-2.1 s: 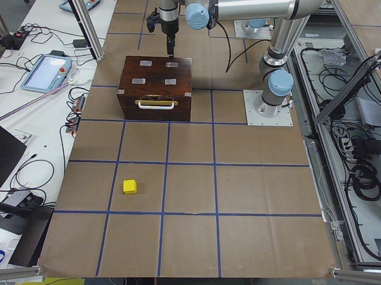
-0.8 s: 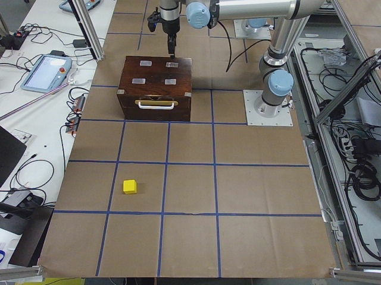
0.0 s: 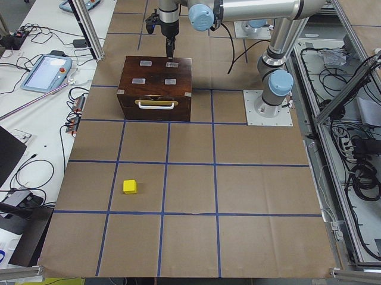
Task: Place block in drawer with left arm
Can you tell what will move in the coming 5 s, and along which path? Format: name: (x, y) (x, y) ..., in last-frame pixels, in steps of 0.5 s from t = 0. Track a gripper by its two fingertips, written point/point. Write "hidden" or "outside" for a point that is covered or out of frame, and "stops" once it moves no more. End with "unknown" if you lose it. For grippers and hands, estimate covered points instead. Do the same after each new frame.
wooden drawer with white handle: (155, 93) (155, 93) (155, 93) (155, 93) (155, 93) (155, 93) (155, 93) (155, 93) (155, 94) (155, 99) (154, 104)
robot's left gripper: (171, 63)/(173, 51) (166, 86)/(167, 72) (155, 109)/(157, 93) (150, 122)/(152, 105) (151, 123)/(152, 105) (154, 123)/(154, 105) (155, 123)/(155, 105) (156, 124)/(156, 107) (158, 128)/(159, 111) (159, 134)/(159, 117) (159, 141)/(158, 124)

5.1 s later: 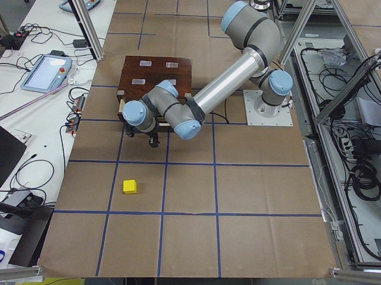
yellow block: (130, 186) (130, 186) (130, 186) (130, 186) (130, 186) (130, 186) (130, 187) (131, 187) (132, 188) (139, 164) (148, 133)
wooden drawer with white handle: (154, 105) (154, 111) (153, 117) stops
robot's left gripper: (158, 142)/(158, 125) (159, 150)/(158, 132) (159, 156)/(159, 138) (158, 158)/(159, 140) (148, 167)/(150, 148) (128, 185)/(132, 166) (125, 192)/(129, 174) (128, 194)/(131, 177) (131, 194)/(133, 183) (135, 175)/(138, 164) (151, 132)/(152, 121)

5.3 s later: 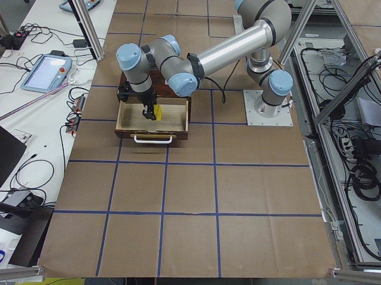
yellow block: (155, 112) (156, 115) (157, 118) stops
robot's left gripper: (154, 120)/(156, 110) (156, 122)/(158, 113) (158, 124)/(159, 115) (158, 125)/(159, 116) (155, 125)/(158, 113) (154, 121)/(157, 107) (155, 106)/(159, 91) (164, 75)/(168, 63) (177, 55)/(179, 44) (182, 48)/(184, 36) (184, 49)/(185, 37)

